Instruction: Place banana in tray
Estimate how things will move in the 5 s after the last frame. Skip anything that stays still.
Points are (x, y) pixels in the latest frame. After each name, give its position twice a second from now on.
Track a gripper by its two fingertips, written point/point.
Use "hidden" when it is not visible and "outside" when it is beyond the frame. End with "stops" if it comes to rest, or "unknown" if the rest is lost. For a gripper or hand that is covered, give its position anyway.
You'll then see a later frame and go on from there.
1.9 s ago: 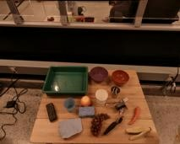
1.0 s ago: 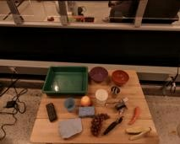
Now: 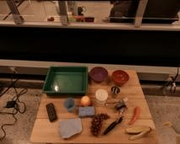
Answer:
robot's right gripper: outside/(162, 129) outside/(162, 128) outside/(161, 128) outside/(151, 125) outside/(148, 123) outside/(148, 123) (159, 142)/(146, 122) outside/(145, 124) (155, 140)/(147, 128) (153, 135)/(152, 133) (152, 136)/(151, 134)

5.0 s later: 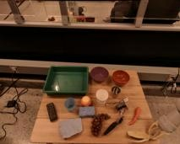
yellow banana peel: (139, 136) (138, 136) (138, 136) (138, 136) (138, 136) (138, 136) (138, 135) (134, 129) (127, 121) (123, 115) (122, 115)
robot's right gripper: (152, 136)/(151, 134) (152, 136)/(151, 134) (152, 135)/(151, 133) (152, 135)/(150, 133) (152, 135)/(150, 133) (152, 135)/(150, 133) (152, 135)/(150, 133) (148, 127)/(147, 125) (141, 118)/(140, 116) (134, 111)/(133, 109) (134, 111)/(133, 109)

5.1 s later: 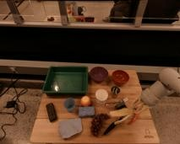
yellow banana peel: (122, 115) (114, 106) (98, 98) (99, 98) (95, 99) (78, 95) (62, 91) (63, 91) (65, 88) (63, 83) (66, 84)
robot's right gripper: (134, 111)/(132, 109) (125, 101)/(123, 100) (109, 93)/(108, 92) (110, 94)/(108, 92) (104, 94)/(103, 92) (85, 89)/(84, 88) (71, 85)/(70, 84) (72, 85)/(70, 84) (74, 83)/(73, 81) (71, 78)/(69, 76) (75, 79)/(74, 78)

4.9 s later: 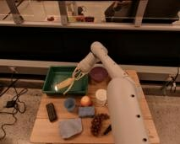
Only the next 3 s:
yellow banana peel: (66, 84) (65, 85) (64, 85) (64, 85) (64, 82) (66, 81) (68, 81)
robot's right gripper: (74, 79)/(73, 78) (71, 79)/(69, 78) (70, 78)/(68, 77) (70, 78)/(68, 77) (68, 74)/(67, 73) (69, 72)/(68, 72) (72, 72)/(69, 72)

